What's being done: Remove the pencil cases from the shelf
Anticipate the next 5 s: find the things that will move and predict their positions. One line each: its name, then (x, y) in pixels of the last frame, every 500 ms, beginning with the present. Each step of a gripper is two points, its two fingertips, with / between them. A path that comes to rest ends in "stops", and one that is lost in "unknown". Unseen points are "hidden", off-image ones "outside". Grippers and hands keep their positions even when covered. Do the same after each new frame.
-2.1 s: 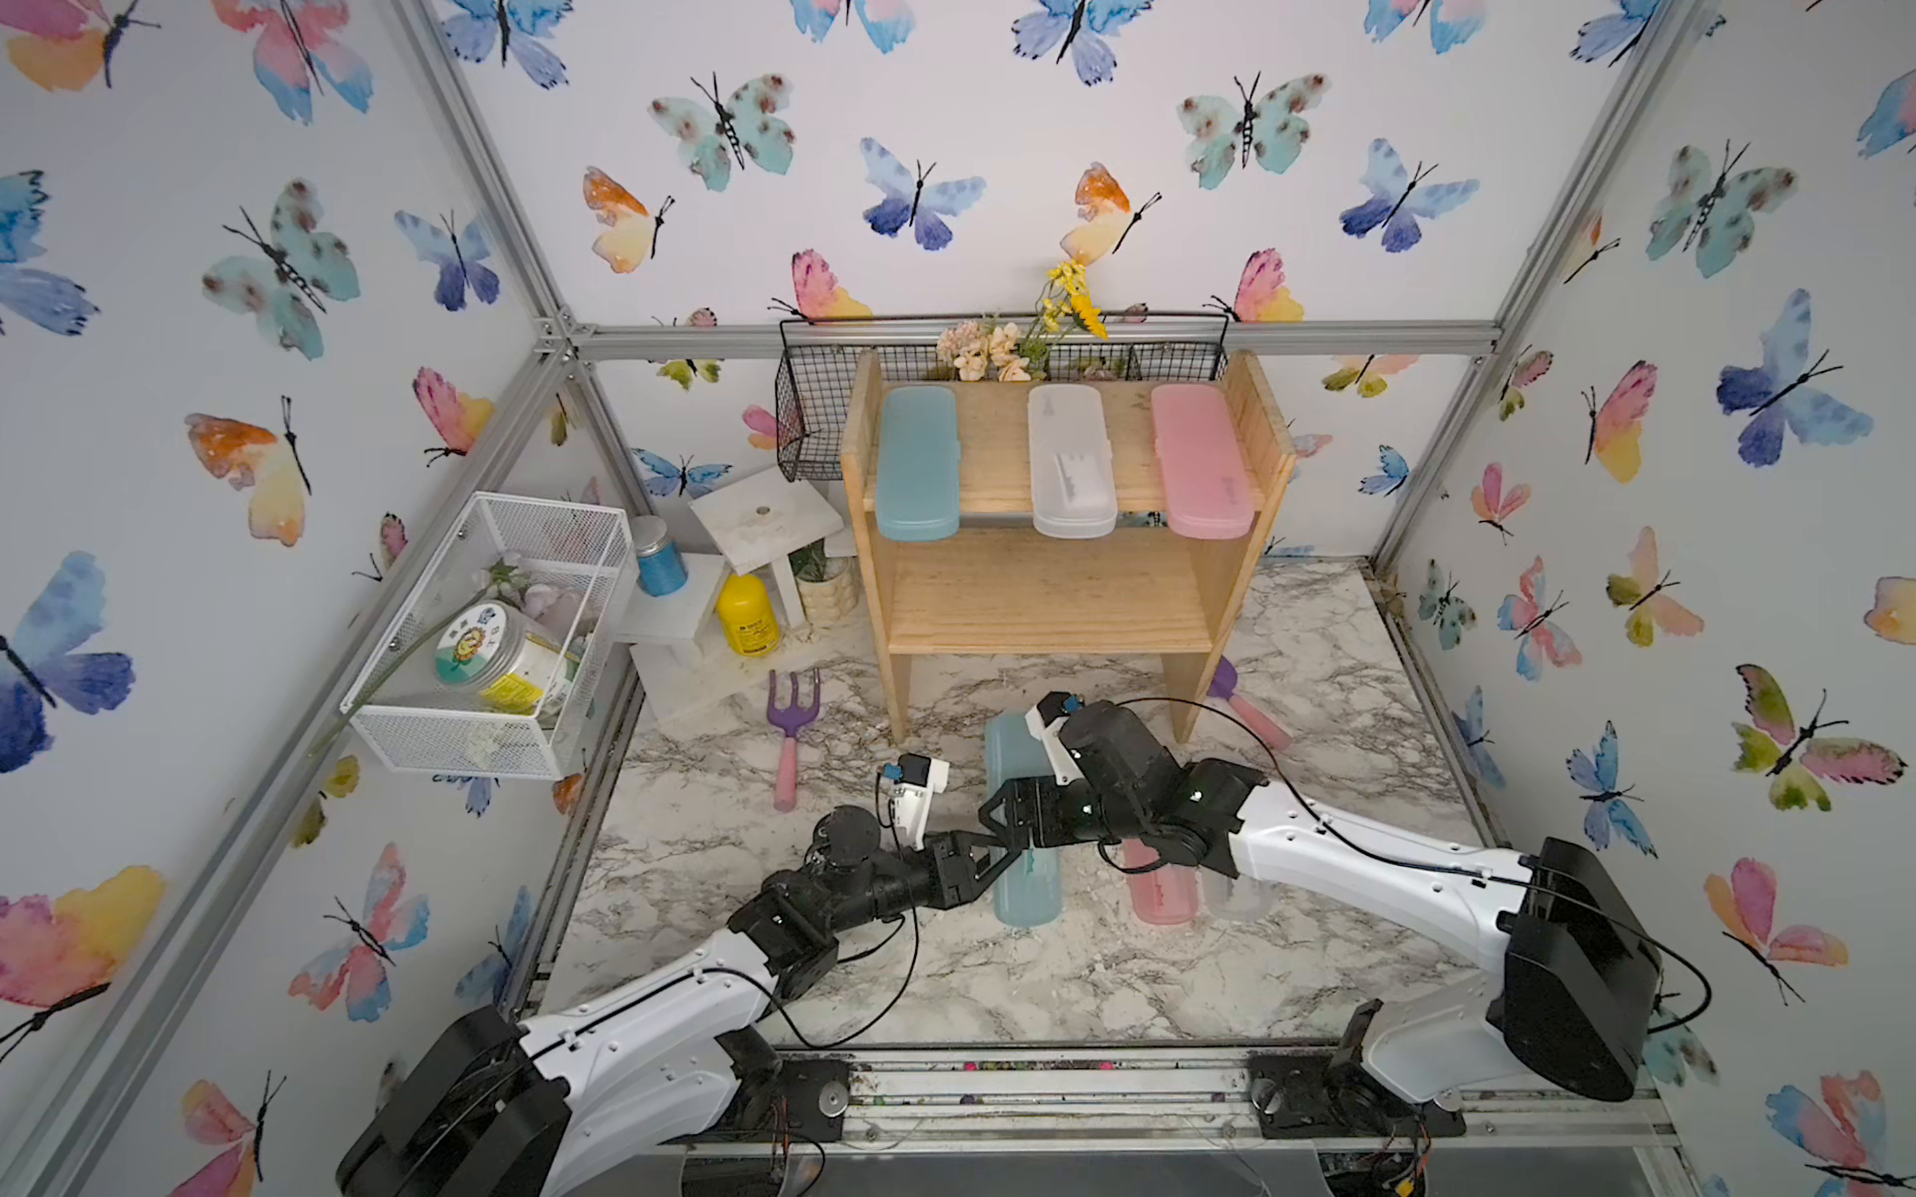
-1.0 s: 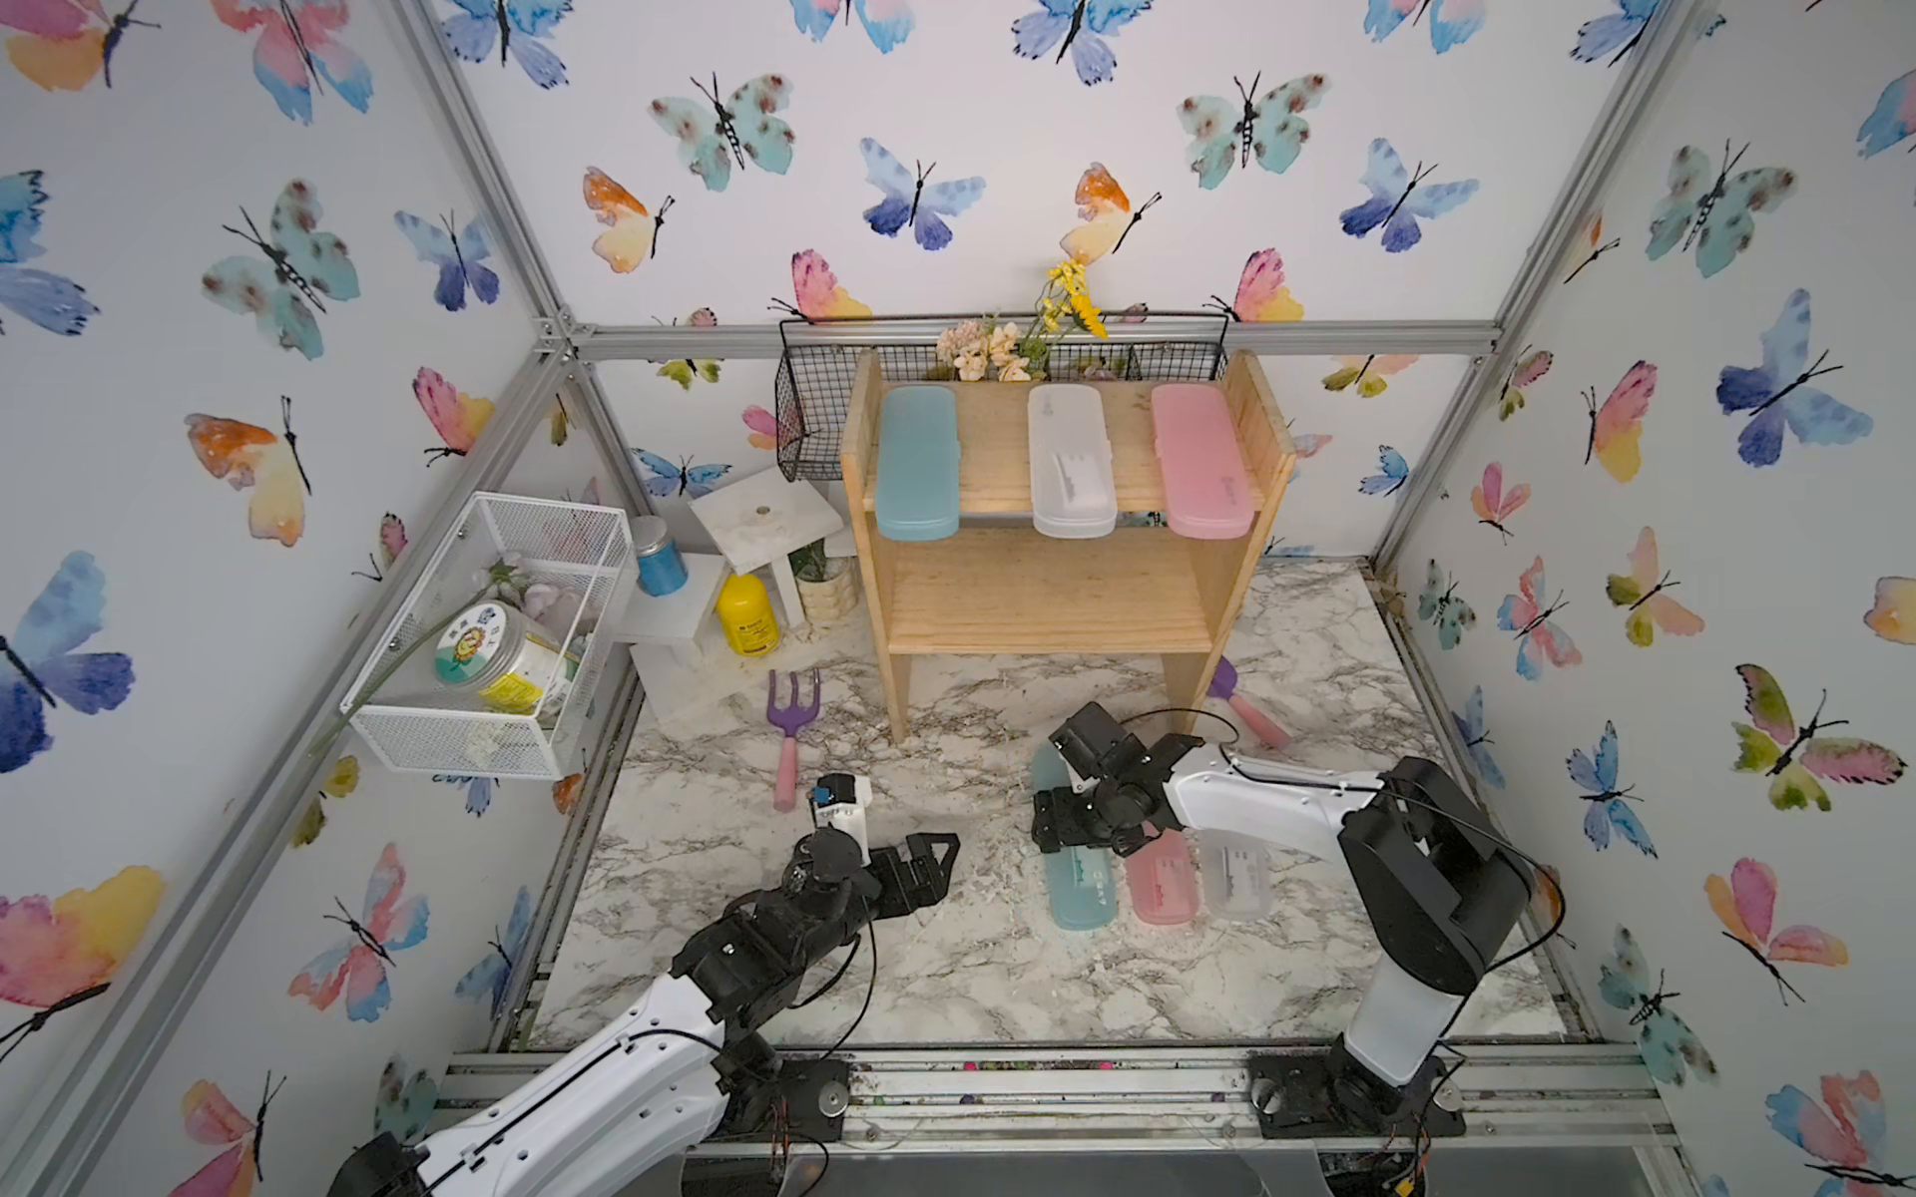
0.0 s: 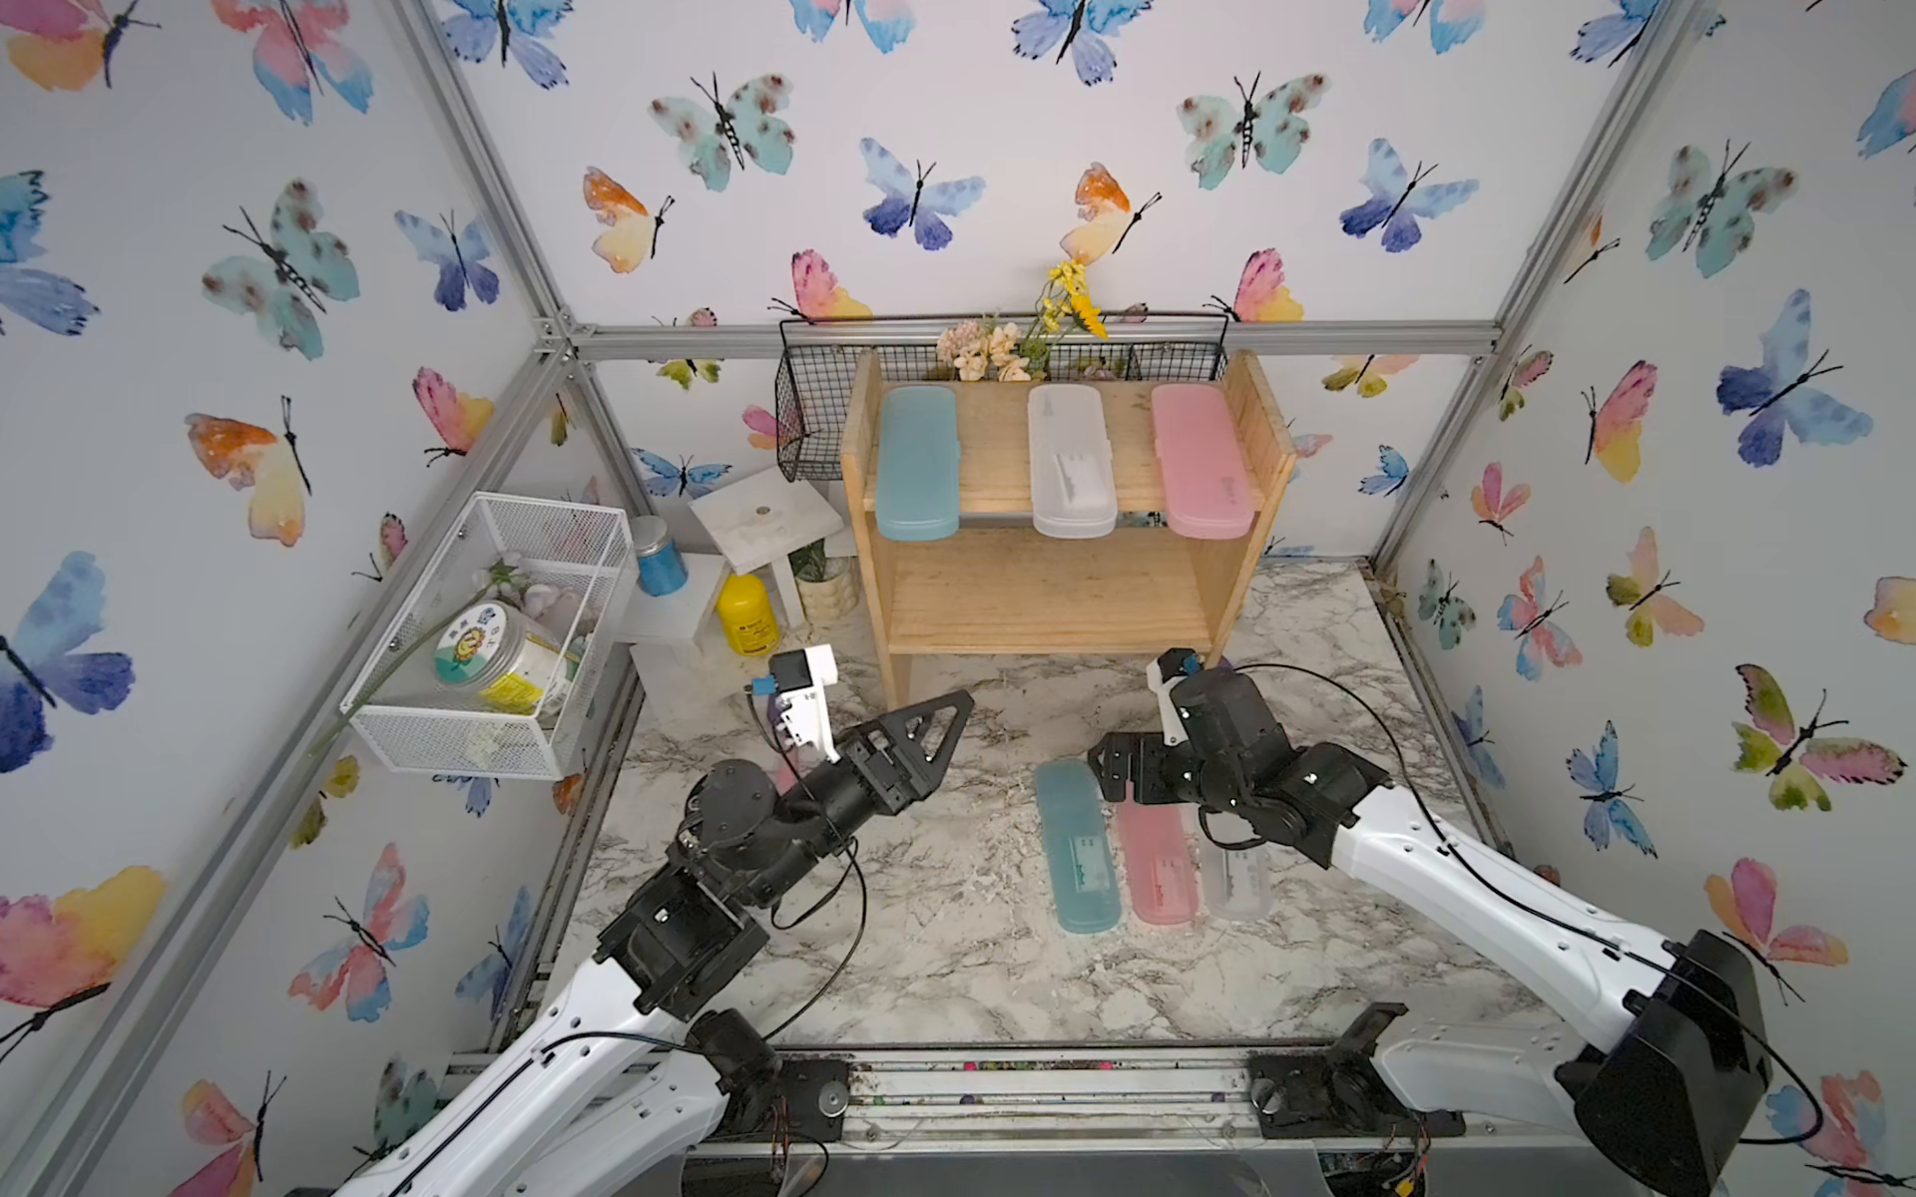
opaque teal pencil case: (916, 461) (916, 461) (916, 461) (916, 460) (921, 450) (920, 472) (868, 597) (842, 642) (836, 649) (835, 649) (845, 662)
robot's left gripper: (931, 708)/(966, 696) (838, 578)/(837, 537) (882, 546)/(875, 493) (907, 527)/(905, 491) (897, 511)/(896, 502) (896, 546)/(898, 539) (828, 708)/(837, 715) (819, 738)/(830, 742) stops
robot's right gripper: (1091, 758)/(1163, 755) (1102, 782)/(1175, 781) (1103, 766)/(1177, 767) (1099, 762)/(1171, 764) (1099, 762)/(1171, 763) (1117, 728)/(1189, 729) (1107, 689)/(1163, 676) (890, 723)/(952, 702) (813, 658)/(879, 643) (786, 665)/(858, 650) (797, 668)/(860, 658)

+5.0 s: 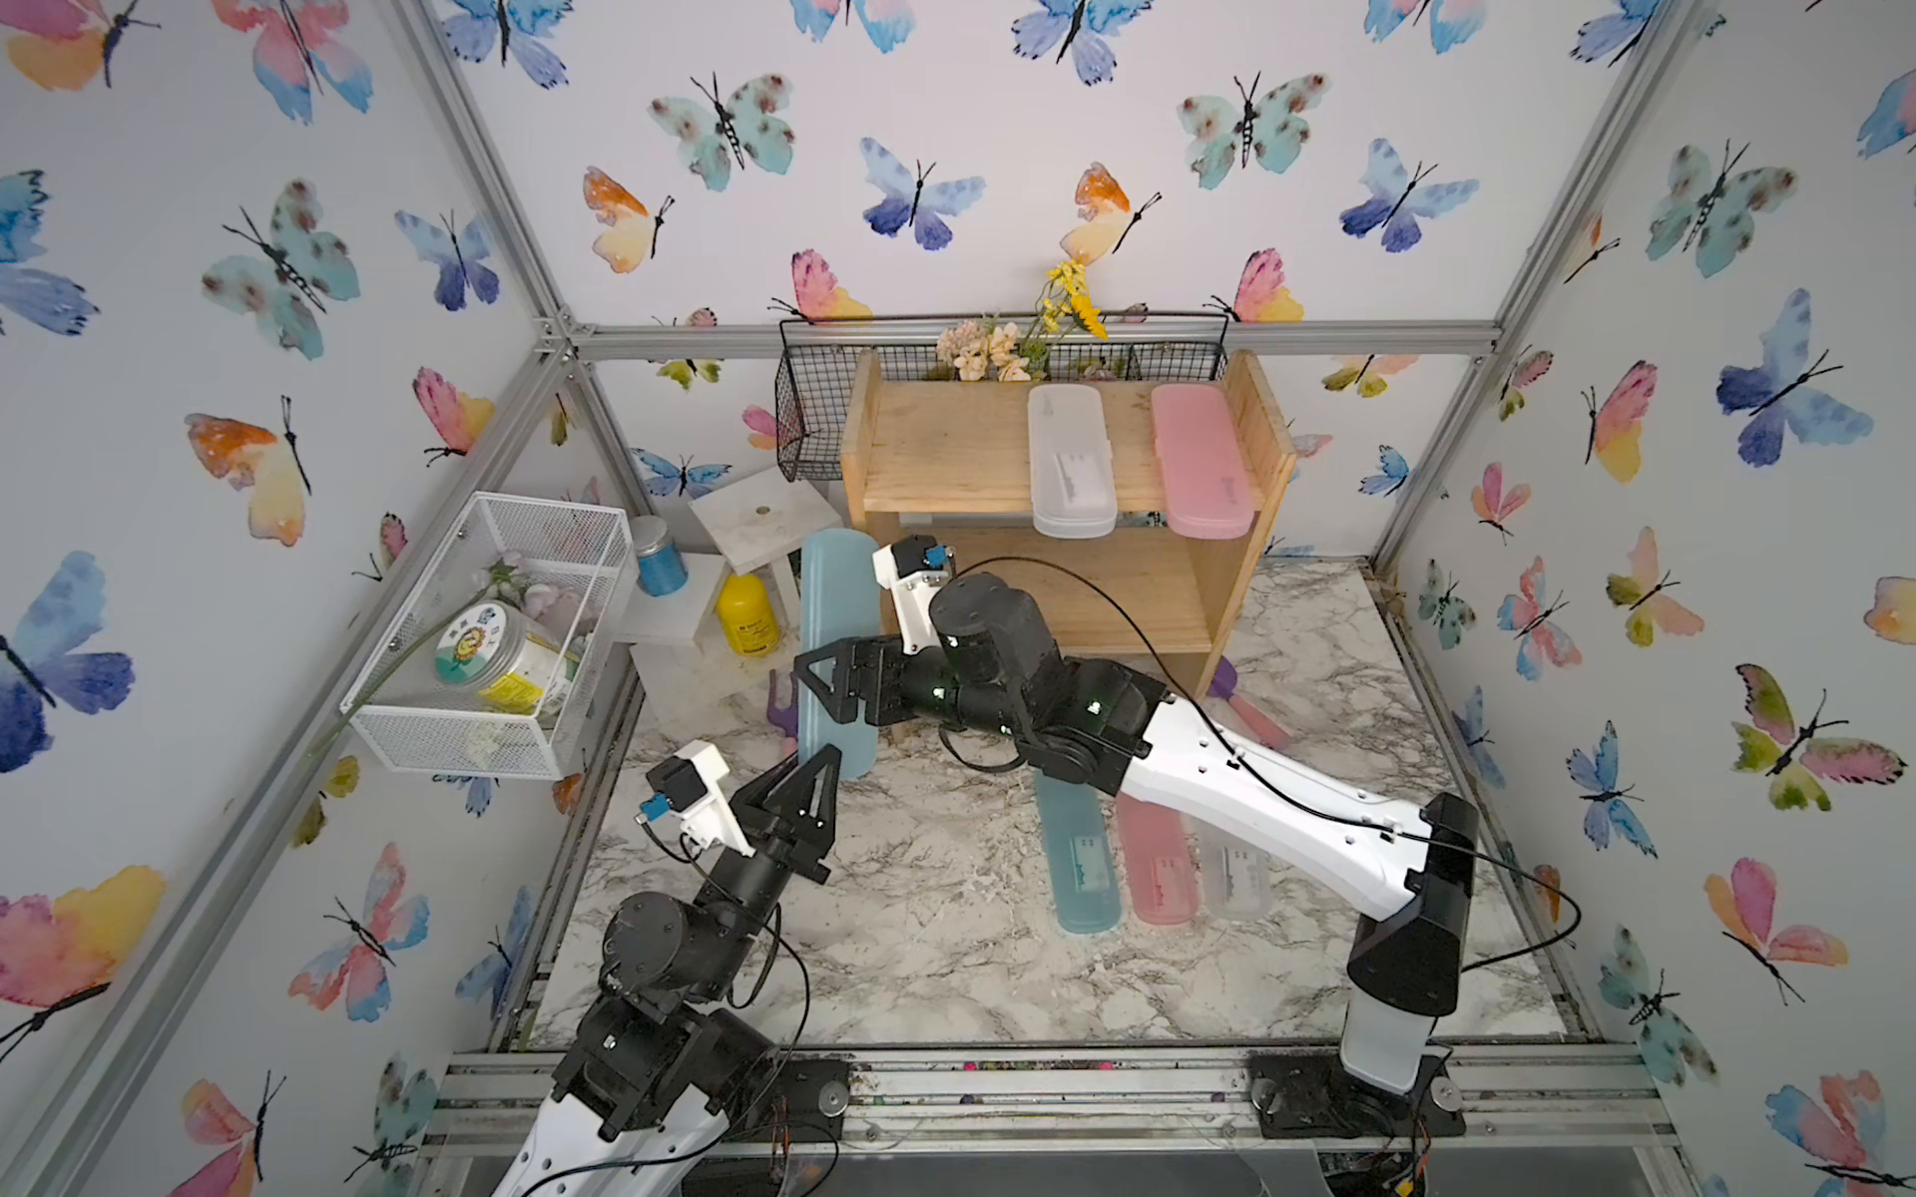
opaque teal pencil case: (838, 655) (940, 750) (986, 833) (1008, 856) stops
robot's left gripper: (820, 744)/(835, 748) (792, 748)/(837, 756) (801, 761)/(846, 763) (809, 766)/(853, 766) (809, 767)/(853, 766) (809, 769)/(855, 768) (823, 748)/(873, 739) (935, 655)/(970, 628) (1010, 550)/(1038, 505) (1038, 520)/(1059, 481) (1048, 513)/(1056, 499)
robot's right gripper: (796, 667)/(860, 657) (885, 744)/(948, 727) (962, 860)/(1023, 847) (976, 861)/(1037, 852) (984, 843)/(1047, 837) (983, 840)/(1051, 833) (997, 811)/(1072, 806) (1087, 784)/(1167, 784) (1111, 775)/(1192, 780) stops

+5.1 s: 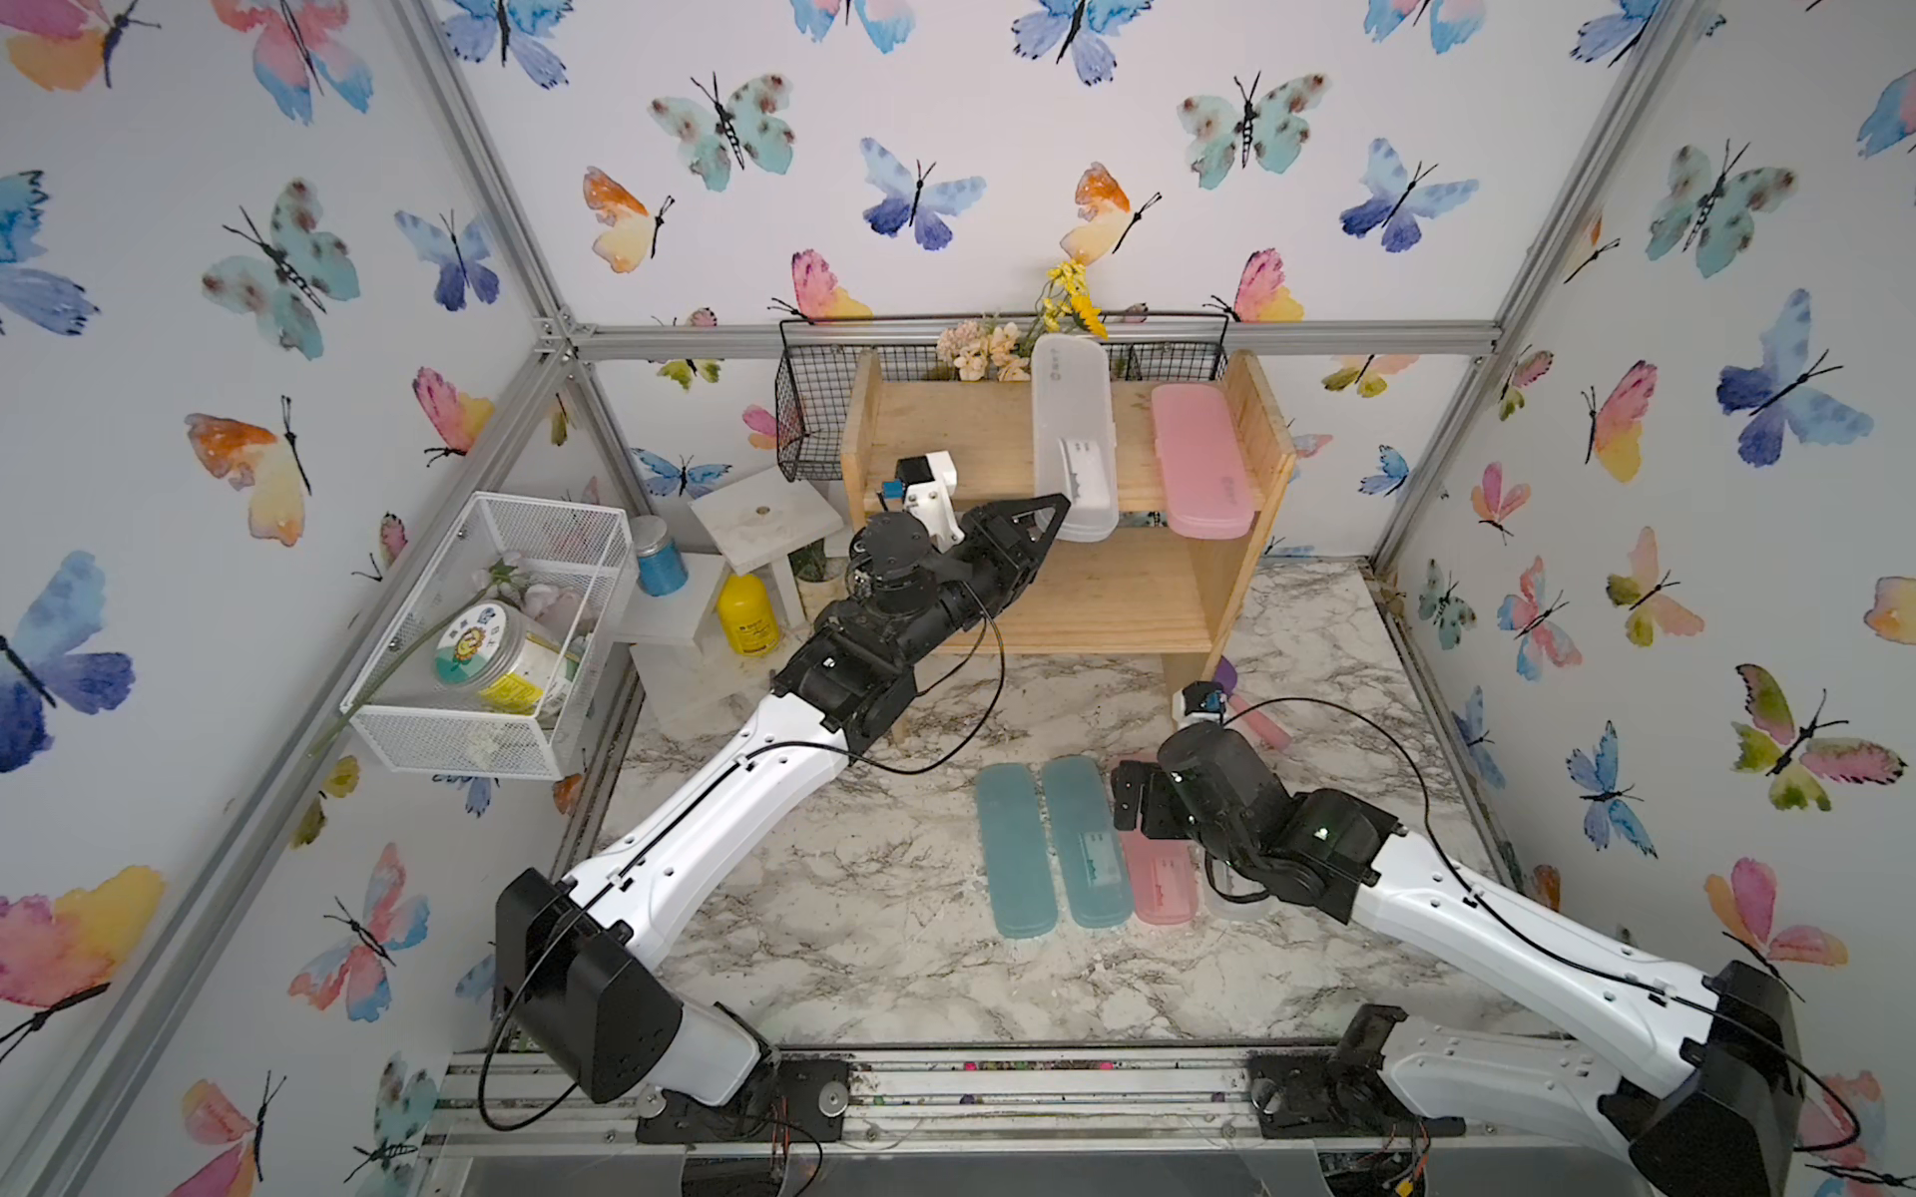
clear pencil case: (1075, 437) (1036, 488) (913, 667) (901, 670) (901, 675) (899, 681) (943, 729) (961, 842) (938, 870) stops
robot's left gripper: (1050, 510)/(1057, 498) (1010, 574)/(1018, 567) (897, 758)/(909, 761) (889, 761)/(901, 764) (889, 766)/(901, 768) (887, 769)/(901, 772) (840, 770)/(897, 772) (796, 755)/(870, 737) (793, 779)/(867, 757) stops
robot's right gripper: (1115, 775)/(1197, 778) (1111, 764)/(1192, 765) (979, 723)/(1060, 707) (878, 712)/(957, 693) (854, 705)/(934, 686) (859, 701)/(928, 684) (936, 746)/(1003, 728) (951, 876)/(1013, 861) (897, 874)/(962, 865) (915, 862)/(982, 854) (931, 842)/(1002, 836)

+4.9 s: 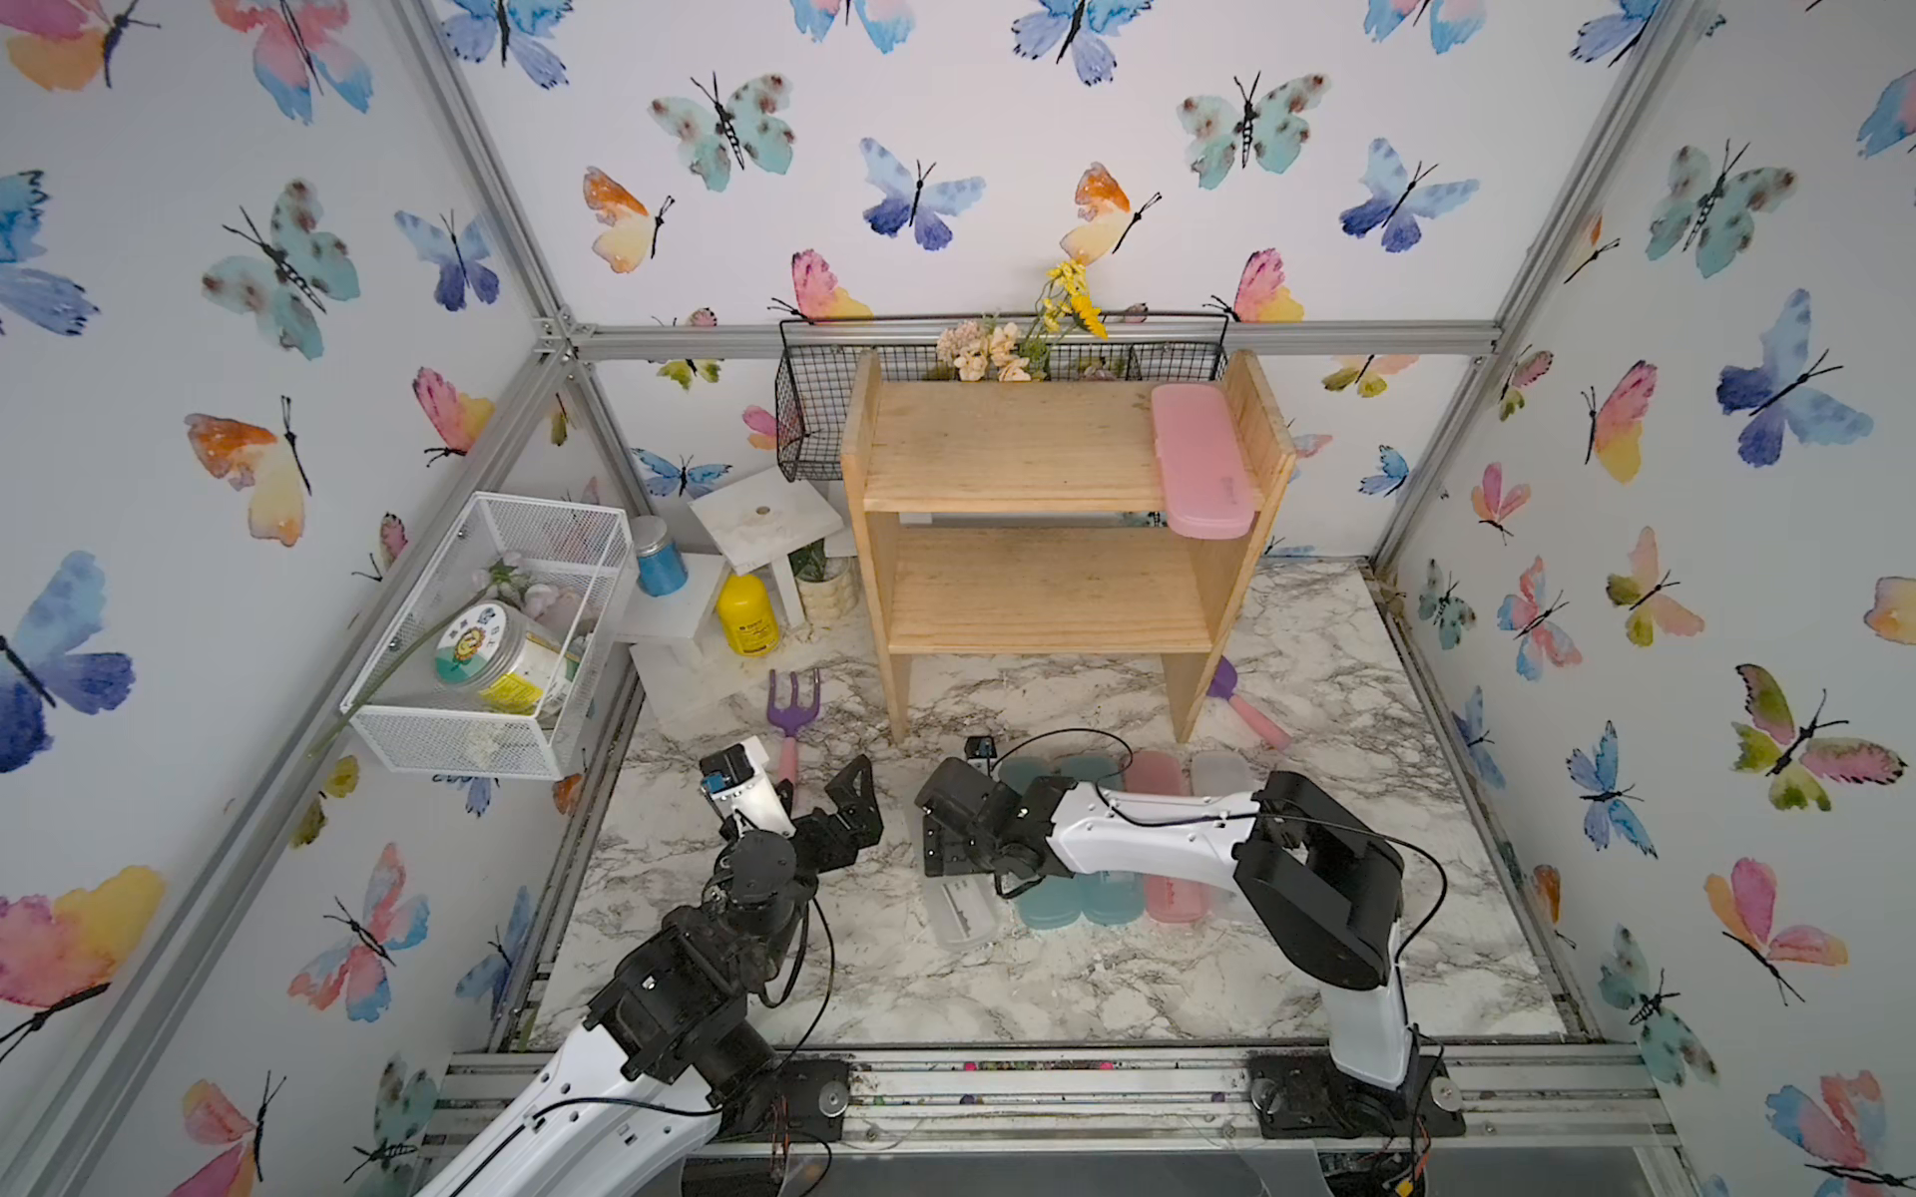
robot's left gripper: (795, 784)/(868, 762) (812, 793)/(882, 761) (859, 838)/(860, 837) (912, 840)/(913, 840) (908, 852)/(909, 851) (912, 853)/(913, 853) (937, 851)/(938, 851) (920, 816)/(959, 795) (1073, 611)/(1106, 579) (1177, 555)/(1209, 518) (1177, 533)/(1209, 496)
robot's right gripper: (930, 845)/(999, 840) (968, 787)/(1045, 782) (1092, 728)/(1175, 734) (1102, 742)/(1184, 748) (1105, 747)/(1187, 753) (1110, 745)/(1192, 752) (1118, 746)/(1200, 753) (1149, 651)/(1235, 659) (1313, 568)/(1424, 592) (1391, 584)/(1512, 614) (1386, 597)/(1508, 625)

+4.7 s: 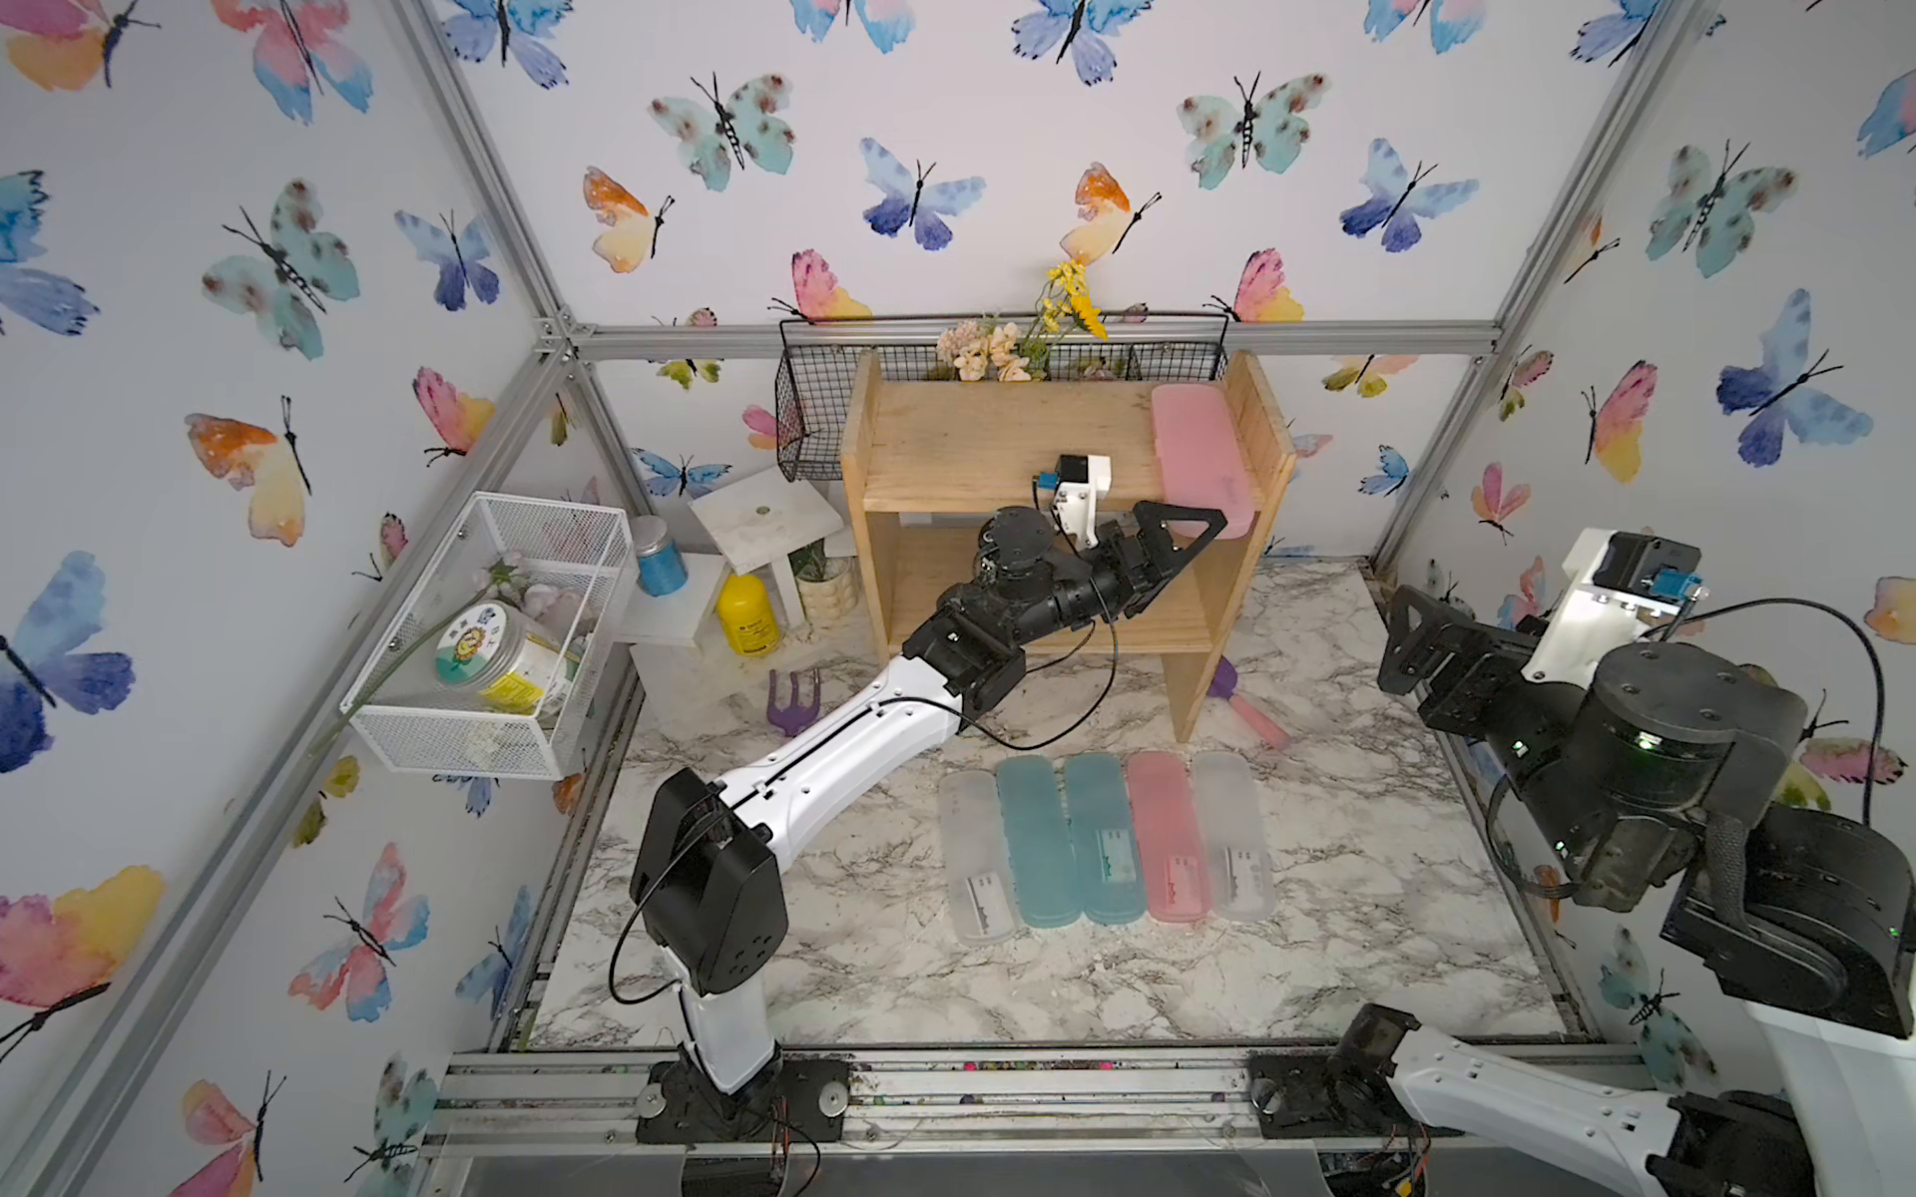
opaque pink pencil case: (1201, 461) (1201, 461) (1209, 434) (1169, 487) (1103, 570) (1053, 605) (1004, 639) (989, 654) (994, 676) (1019, 821) (917, 884)
robot's left gripper: (1181, 548)/(1214, 510) (1171, 529)/(1201, 496) (1178, 523)/(1197, 503) (1158, 547)/(1165, 541) (1038, 701)/(1049, 701) (989, 738)/(1002, 737) (988, 742)/(1001, 741) (985, 749)/(999, 748) (952, 757)/(1006, 751) (810, 765)/(892, 740) (708, 704)/(804, 674)
robot's right gripper: (1389, 591)/(1510, 620) (1383, 598)/(1505, 626) (1345, 612)/(1465, 633) (1290, 634)/(1403, 645) (1093, 631)/(1175, 619) (1004, 618)/(1073, 610) (974, 658)/(1042, 650) (952, 662)/(1017, 655) (961, 683)/(1015, 680) (1018, 817)/(1074, 809) (833, 902)/(894, 884)

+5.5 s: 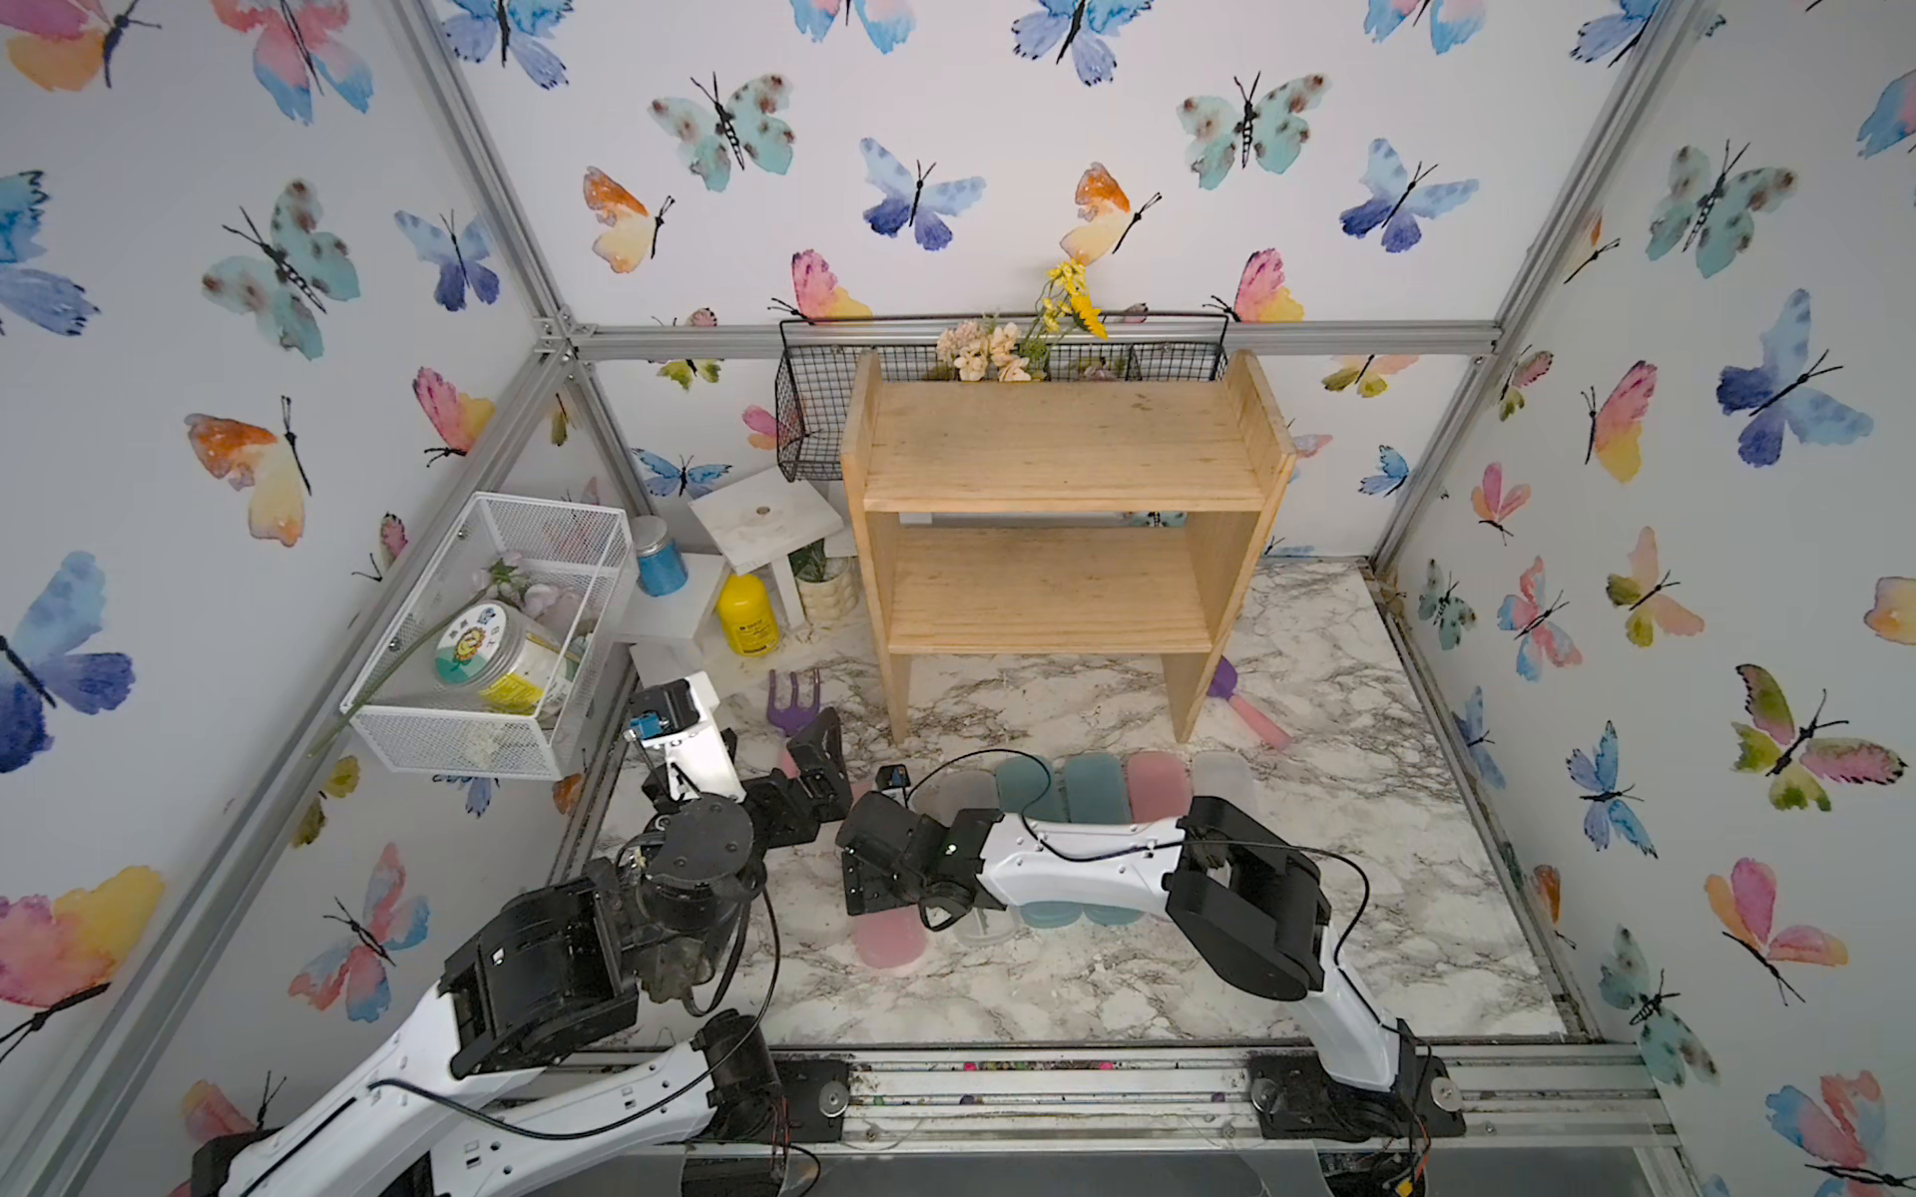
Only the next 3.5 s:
robot's left gripper: (741, 735)/(838, 717) (733, 744)/(827, 724) (744, 743)/(836, 721) (750, 750)/(842, 729) (697, 748)/(781, 711) (685, 767)/(762, 737) (713, 759)/(789, 743) (716, 749)/(792, 734)
robot's right gripper: (848, 878)/(911, 866) (857, 865)/(931, 851) (862, 834)/(864, 833) (890, 874)/(894, 872) (1026, 724)/(1100, 708) (1241, 656)/(1326, 673) (1256, 739)/(1337, 748) (1255, 732)/(1334, 738)

